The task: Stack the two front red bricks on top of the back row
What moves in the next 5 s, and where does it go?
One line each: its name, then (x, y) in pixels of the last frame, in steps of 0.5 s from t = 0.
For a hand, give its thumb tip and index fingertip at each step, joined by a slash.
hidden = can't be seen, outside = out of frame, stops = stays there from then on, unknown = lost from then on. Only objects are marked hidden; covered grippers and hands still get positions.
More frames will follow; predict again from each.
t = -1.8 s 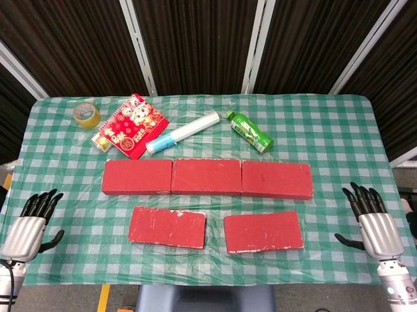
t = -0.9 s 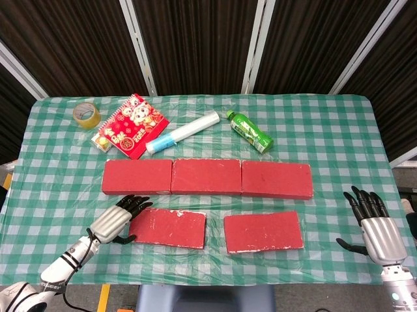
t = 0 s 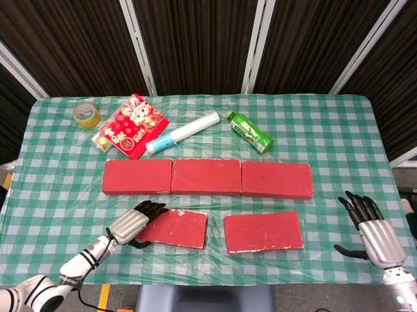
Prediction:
red brick: (169, 228) (169, 227) (167, 225) (164, 217) (160, 189) (160, 165) (167, 165) (171, 169) (173, 171) stops
left robot hand: (149, 242)/(168, 210) (149, 242)/(169, 209) (147, 241)/(166, 207) (143, 235)/(161, 199) (139, 209)/(153, 171) (142, 185)/(153, 148) (149, 184)/(162, 148) (154, 187)/(167, 152) (156, 189)/(169, 154) stops
right robot hand: (334, 246)/(338, 198) (334, 246)/(338, 198) (334, 246)/(338, 198) (334, 247)/(337, 199) (336, 245)/(340, 197) (338, 240)/(344, 192) (338, 239)/(345, 191) (339, 239)/(346, 191) stops

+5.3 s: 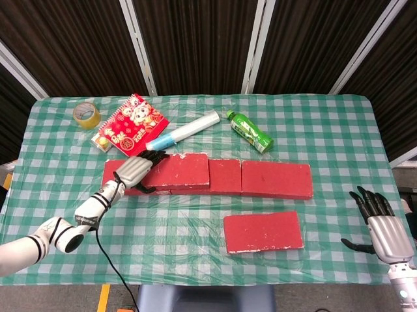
red brick: (263, 232) (263, 232) (263, 232) (263, 232) (263, 232) (263, 231) (259, 213) (256, 168) (261, 162) (254, 168) (251, 170)
left robot hand: (156, 189)/(169, 155) (155, 187)/(169, 153) (106, 201)/(115, 165) (78, 221)/(79, 184) (71, 223)/(71, 186) (70, 223)/(69, 185) (68, 222)/(67, 185) (64, 220)/(63, 183) stops
right robot hand: (341, 239)/(350, 192) (341, 239)/(350, 192) (315, 249)/(312, 201) (284, 252)/(275, 208) (273, 255)/(261, 212) (270, 252)/(258, 210) (266, 235)/(258, 193) (263, 190)/(256, 148) (267, 180)/(258, 143) (260, 185)/(250, 149) (257, 187)/(247, 151)

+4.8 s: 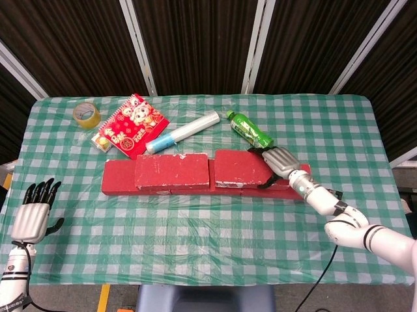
red brick: (251, 170) (250, 170) (246, 172) (246, 172) (248, 173) (248, 173) (248, 173) (248, 173) (245, 174) stops
left robot hand: (63, 218)/(61, 182) (63, 218)/(61, 181) (62, 218)/(60, 181) (62, 218)/(59, 181) (62, 218)/(59, 181) (62, 218)/(59, 181) (61, 218)/(59, 181) (61, 218)/(58, 181) (60, 218)/(56, 181) (59, 218)/(54, 181) (50, 220)/(44, 184)
right robot hand: (258, 187)/(248, 150) (255, 188)/(246, 151) (251, 189)/(242, 152) (251, 190)/(242, 151) (254, 190)/(244, 152) (255, 190)/(245, 152) (283, 188)/(277, 157) (293, 193)/(289, 168) (284, 198)/(281, 173) (291, 199)/(287, 155) (328, 231)/(335, 187)

